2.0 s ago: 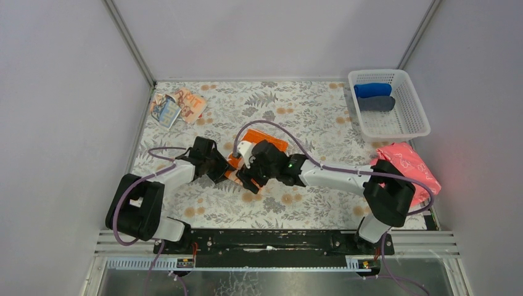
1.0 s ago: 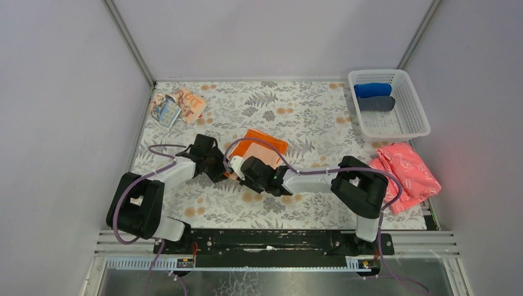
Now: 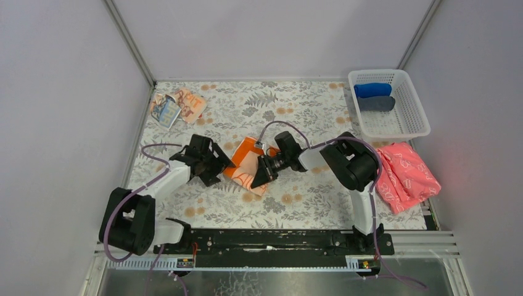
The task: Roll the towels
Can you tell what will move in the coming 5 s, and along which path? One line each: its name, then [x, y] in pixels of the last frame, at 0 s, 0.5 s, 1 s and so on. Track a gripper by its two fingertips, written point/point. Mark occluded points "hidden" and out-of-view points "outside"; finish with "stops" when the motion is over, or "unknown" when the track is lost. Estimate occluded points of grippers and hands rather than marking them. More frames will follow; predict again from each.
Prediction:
robot's right gripper: [253, 188]/[254, 188] [254, 186]/[258, 183] [249, 189]/[259, 172] [252, 196]/[258, 179] [254, 183]/[255, 181] [248, 188]/[249, 187] [251, 187]/[252, 187] [250, 186]/[254, 184] [248, 188]/[258, 169] [250, 195]/[255, 175] [253, 186]/[255, 180]

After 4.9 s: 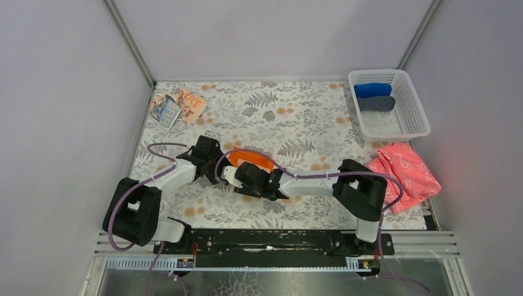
robot's left gripper: [224, 178]/[234, 169] [218, 177]/[232, 165] [214, 181]/[229, 167] [220, 179]/[230, 171] [223, 178]/[232, 171] [223, 178]/[232, 170] [220, 179]/[233, 168] [214, 176]/[229, 163] [219, 177]/[233, 163] [225, 173]/[236, 163] [229, 171]/[239, 164]
robot's right gripper: [253, 188]/[255, 178] [251, 183]/[251, 182] [245, 186]/[246, 185] [247, 186]/[247, 185] [248, 187]/[257, 171] [245, 196]/[249, 177] [248, 191]/[251, 183] [248, 188]/[251, 182] [249, 185]/[251, 183] [250, 185]/[252, 184] [255, 183]/[263, 176]

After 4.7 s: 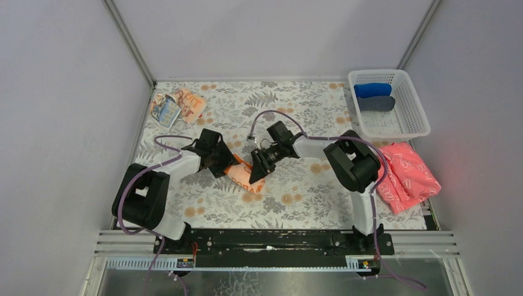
orange and peach towel: [244, 175] [244, 175] [246, 175] [245, 175] [245, 176] [245, 176] [246, 177] [246, 177] [257, 173] [295, 154] [350, 125]
robot's left gripper: [228, 172]/[238, 164] [230, 171]/[239, 164] [230, 171]/[240, 164] [226, 172]/[240, 162] [225, 172]/[239, 162] [228, 172]/[238, 165] [229, 171]/[239, 165] [230, 171]/[239, 164] [228, 168]/[243, 157] [191, 131]/[211, 116] [175, 136]/[198, 123]
robot's right gripper: [251, 183]/[254, 181] [252, 187]/[263, 170] [245, 193]/[252, 171] [248, 187]/[254, 173] [248, 184]/[253, 174] [249, 189]/[260, 173] [241, 189]/[251, 171] [244, 184]/[250, 175] [253, 183]/[257, 176] [284, 161]/[291, 157] [349, 116]/[358, 119]

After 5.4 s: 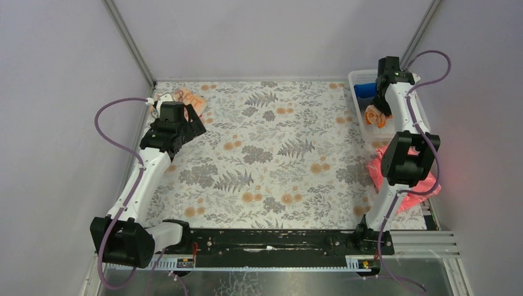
robot's left gripper: [175, 139]/[199, 127] [173, 141]/[196, 128] [173, 142]/[195, 129] [172, 142]/[195, 130] [172, 143]/[195, 130] [172, 143]/[195, 130] [173, 144]/[195, 131] [173, 144]/[195, 131] [172, 144]/[194, 131] [164, 138]/[182, 122] [158, 130]/[169, 112]
robot's right gripper: [380, 111]/[387, 116] [380, 118]/[385, 124] [371, 119]/[375, 125] [367, 110]/[376, 126] [369, 109]/[378, 126] [371, 114]/[375, 124] [370, 108]/[372, 116] [366, 102]/[371, 121] [376, 95]/[384, 114] [352, 109]/[368, 122] [312, 125]/[328, 129]

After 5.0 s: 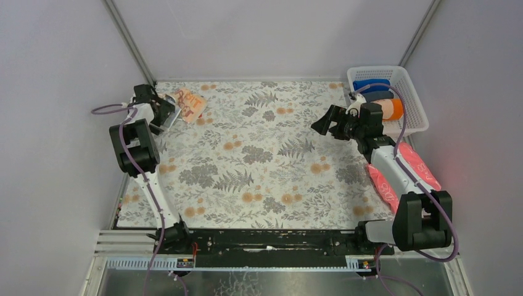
RABBIT print towel: [179, 108] [189, 106] [231, 124] [243, 143] [243, 145] [242, 146] [243, 146] [257, 150] [269, 160] [274, 164] [274, 164]
robot's left gripper: [159, 130]/[168, 112] [181, 118]/[182, 117] [260, 154]/[260, 153] [237, 183]/[238, 183] [227, 184]/[228, 184] [227, 185]/[228, 185] [227, 186]/[228, 185] [228, 184]/[229, 184] [229, 186]/[230, 186] [218, 182]/[234, 175] [222, 147]/[242, 139]
robot's right gripper: [312, 125]/[328, 129] [309, 127]/[325, 129] [299, 136]/[315, 135] [291, 146]/[307, 144] [276, 138]/[288, 139] [260, 129]/[268, 130] [269, 131]/[269, 131] [305, 141]/[305, 141] [328, 140]/[328, 140] [308, 127]/[313, 127] [316, 142]/[334, 143]

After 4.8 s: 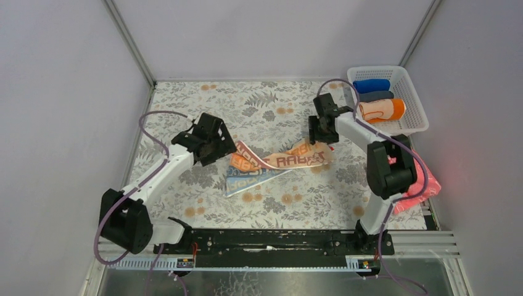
RABBIT print towel: [274, 164] [274, 164] [273, 164] [271, 165] [268, 140] [263, 96] [266, 129] [268, 145] [269, 146] [269, 151] [269, 156]
robot's left gripper: [215, 160]/[234, 150] [226, 147]/[245, 140] [228, 149]/[246, 144] [236, 148]/[237, 148] [214, 130]/[215, 130] [193, 87]/[194, 86] [198, 176]/[201, 172] [203, 164]/[213, 155] [214, 166]/[224, 158] [207, 178]/[220, 168] [196, 137]/[212, 133]
robot's right gripper: [313, 143]/[327, 143] [324, 155]/[341, 157] [325, 158]/[338, 160] [330, 155]/[330, 155] [333, 129]/[333, 129] [328, 76]/[328, 76] [322, 159]/[330, 161] [319, 153]/[334, 157] [314, 157]/[329, 160] [316, 166]/[332, 170] [304, 119]/[321, 117]

